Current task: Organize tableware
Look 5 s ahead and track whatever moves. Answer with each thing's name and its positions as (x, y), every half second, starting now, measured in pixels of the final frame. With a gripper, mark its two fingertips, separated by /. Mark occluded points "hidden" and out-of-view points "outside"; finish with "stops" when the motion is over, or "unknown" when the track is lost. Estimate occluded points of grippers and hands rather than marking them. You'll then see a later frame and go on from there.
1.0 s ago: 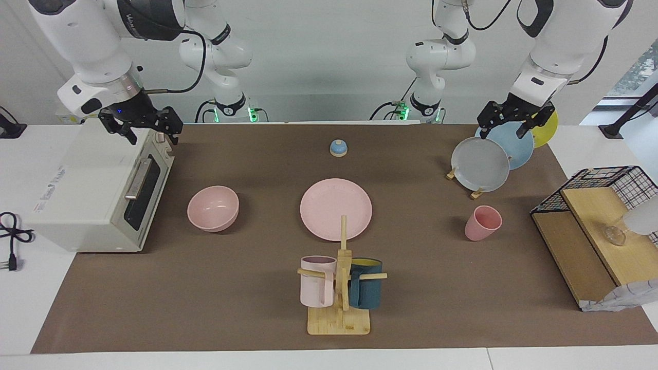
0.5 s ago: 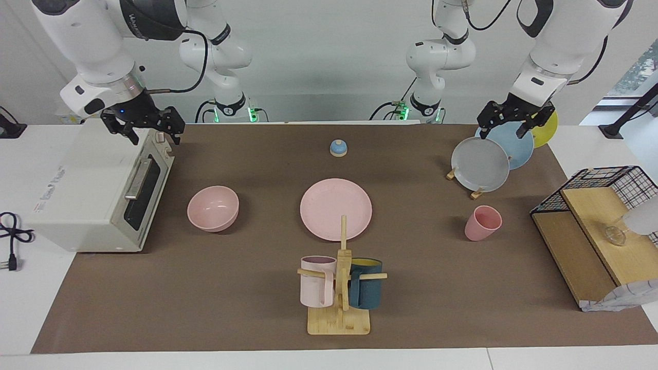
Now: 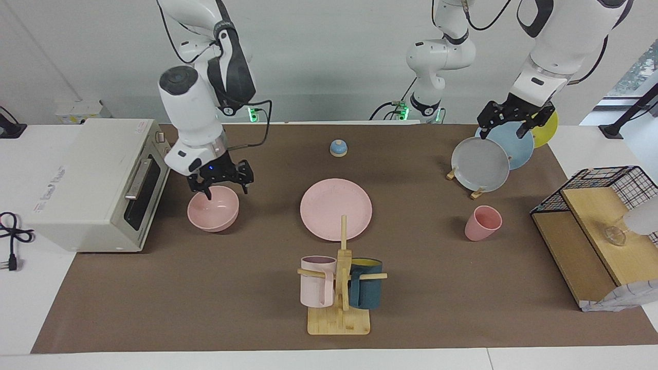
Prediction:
pink bowl: (213, 209) (213, 209) (214, 210) (238, 203) (308, 184) (340, 194) stops
pink handleless cup: (482, 223) (482, 223) (482, 223) (482, 223) (482, 223) (482, 223) (482, 223) (482, 223) (477, 215) (467, 199) (386, 187)
robot's left gripper: (485, 137)/(519, 135) (485, 137)/(519, 135) (485, 136)/(519, 135) (485, 136)/(519, 135) (486, 148)/(520, 146) (471, 213)/(500, 209) (466, 224)/(493, 220) (463, 227)/(485, 224) (474, 227)/(476, 227) (460, 201)/(461, 201) (365, 188)/(367, 188)
robot's right gripper: (211, 197)/(244, 192) (226, 210)/(253, 205) (238, 210)/(244, 209) (254, 201)/(255, 201) (341, 183)/(342, 183) (361, 197)/(363, 197) (358, 197)/(360, 197) (350, 194)/(367, 194) (249, 183)/(285, 182) (172, 143)/(210, 141) (142, 150)/(179, 148)

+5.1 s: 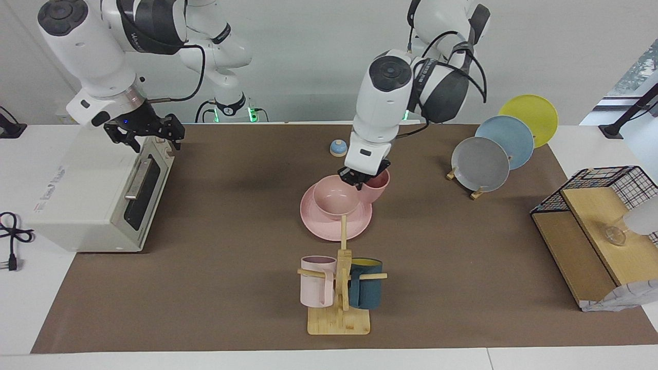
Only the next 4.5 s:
pink handleless cup: (374, 185) (352, 193) (343, 194) stops
robot's left gripper: (357, 189)/(358, 189) (338, 199)/(340, 199) (330, 203)/(331, 202) (330, 204)/(332, 203) (325, 201)/(344, 193) (383, 173)/(412, 162) (491, 151)/(523, 145) (494, 149)/(526, 144) (486, 137)/(518, 133) (478, 137)/(510, 134)
robot's right gripper: (139, 150)/(177, 148) (137, 150)/(175, 149) (130, 150)/(168, 149) (127, 149)/(165, 148) stops

